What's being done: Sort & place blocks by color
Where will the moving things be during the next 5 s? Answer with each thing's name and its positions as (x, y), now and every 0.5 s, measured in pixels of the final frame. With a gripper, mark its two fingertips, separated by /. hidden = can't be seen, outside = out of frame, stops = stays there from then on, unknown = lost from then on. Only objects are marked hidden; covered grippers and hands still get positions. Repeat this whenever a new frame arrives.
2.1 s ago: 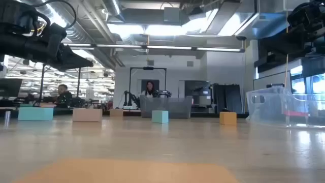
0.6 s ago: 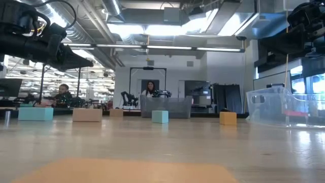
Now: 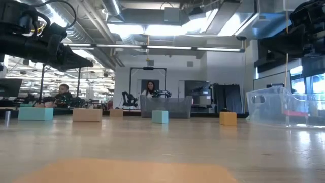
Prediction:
robot's left gripper: (91, 64)/(91, 64) (92, 57)/(92, 57) (84, 34)/(84, 34) (79, 24)/(79, 24) (62, 39)/(63, 38) (70, 40)/(71, 37) (72, 40)/(75, 36) (73, 42)/(76, 39) (83, 46)/(88, 39) (92, 59)/(88, 54) (92, 81)/(85, 78)

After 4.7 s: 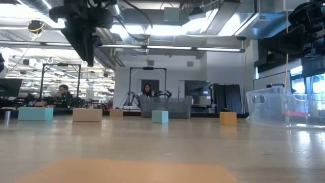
tan rectangular block: (87, 115) (87, 115) (87, 115) (88, 115) (88, 115) (88, 115) (91, 109) (73, 52) hidden hidden hidden
robot's left gripper: (92, 66)/(87, 62) (94, 87)/(87, 85) (92, 100)/(85, 100) (91, 108)/(86, 110) (86, 119)/(82, 121) (87, 120)/(84, 121) (87, 114)/(87, 113) (67, 57)/(63, 50) outside outside outside
robot's right gripper: (260, 43)/(259, 44) (260, 43)/(259, 43) (258, 47)/(258, 47) (253, 41)/(252, 41) (247, 37)/(246, 37) (247, 36)/(246, 37) (247, 36)/(246, 37) (247, 36)/(246, 36) (246, 35)/(245, 36) (233, 20)/(233, 21) (223, 14)/(223, 15)

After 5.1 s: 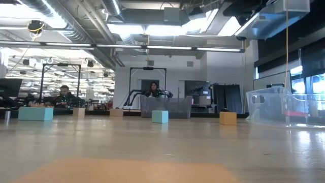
orange cube: (228, 118) (228, 118) (228, 118) (228, 118) (228, 118) (228, 118) (228, 118) (227, 118) (221, 118) stops
robot's left gripper: outside outside outside (36, 29)/(33, 18) (50, 33)/(48, 25) (56, 33)/(55, 26) stops
robot's right gripper: (223, 14)/(223, 15) (223, 14)/(223, 15) (223, 14)/(223, 14) (224, 22)/(223, 25) (221, 26)/(219, 34) (227, 60)/(223, 64) (233, 105)/(224, 106) (231, 111)/(223, 112) (218, 105)/(211, 105) (217, 111)/(210, 111) (222, 124)/(215, 123)

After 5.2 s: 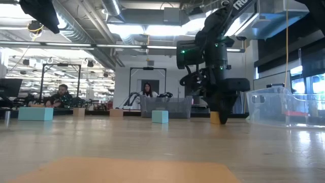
orange cube: (219, 117) (222, 103) (245, 74) (276, 57) (300, 95) (300, 107) (299, 111) (298, 116) (297, 118) stops
robot's left gripper: (58, 32)/(58, 25) (59, 32)/(58, 25) (61, 31)/(61, 25) (68, 32)/(69, 26) (73, 33)/(75, 27) (74, 32)/(76, 26) (75, 32)/(77, 25) (42, 50)/(39, 45) (63, 58)/(57, 55) (43, 88)/(36, 89) (44, 96)/(31, 97)
robot's right gripper: (220, 125)/(214, 123) (223, 114)/(219, 114) (247, 65)/(244, 68) (282, 63)/(281, 65) (301, 107)/(302, 108) (298, 108)/(302, 110) (277, 84)/(280, 89) (240, 33)/(241, 42) (238, 28)/(238, 37) stops

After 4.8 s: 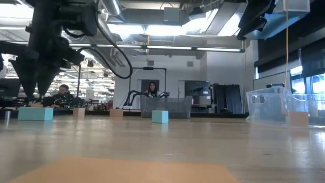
teal rectangular block: (36, 114) (36, 114) (36, 114) (42, 112) (77, 99) (133, 68) (162, 79) (161, 98) (160, 112) stops
robot's left gripper: (42, 95)/(30, 96) (48, 98)/(37, 99) (45, 115)/(33, 117) (42, 120)/(33, 122) (91, 103)/(89, 103) (143, 66)/(144, 66) (167, 80)/(169, 80) (164, 99)/(167, 99) (162, 98)/(166, 99) (157, 75)/(158, 69) (167, 84)/(159, 80)
robot's right gripper: (238, 28)/(238, 37) (238, 28)/(238, 37) (238, 28)/(238, 37) (238, 28)/(238, 37) (238, 28)/(238, 37) (238, 28)/(237, 37) (233, 35)/(236, 40) (233, 35)/(236, 40) (233, 35)/(236, 40) (233, 32)/(232, 37) (233, 31)/(231, 36)

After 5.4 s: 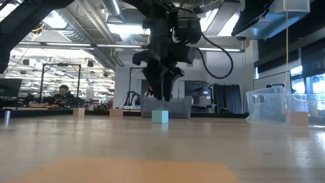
teal cube: (160, 117) (160, 117) (163, 116) (168, 96) (167, 80) (164, 94) (163, 109) (162, 112) stops
robot's left gripper: (167, 102)/(159, 101) (165, 116)/(158, 116) (160, 123)/(156, 124) (171, 95)/(169, 95) (166, 85)/(167, 84) (163, 101)/(164, 101) (163, 103)/(164, 102) (160, 98)/(162, 97) (163, 59)/(164, 56) (163, 43)/(164, 39) (163, 43)/(164, 39)
robot's right gripper: (233, 31)/(231, 36) (233, 31)/(231, 36) (233, 31)/(231, 36) (233, 31)/(231, 36) (233, 31)/(231, 36) (232, 31)/(231, 36) (232, 31)/(231, 36) (233, 36)/(235, 39) (244, 65)/(249, 66) (253, 95)/(255, 92) (248, 104)/(249, 101)

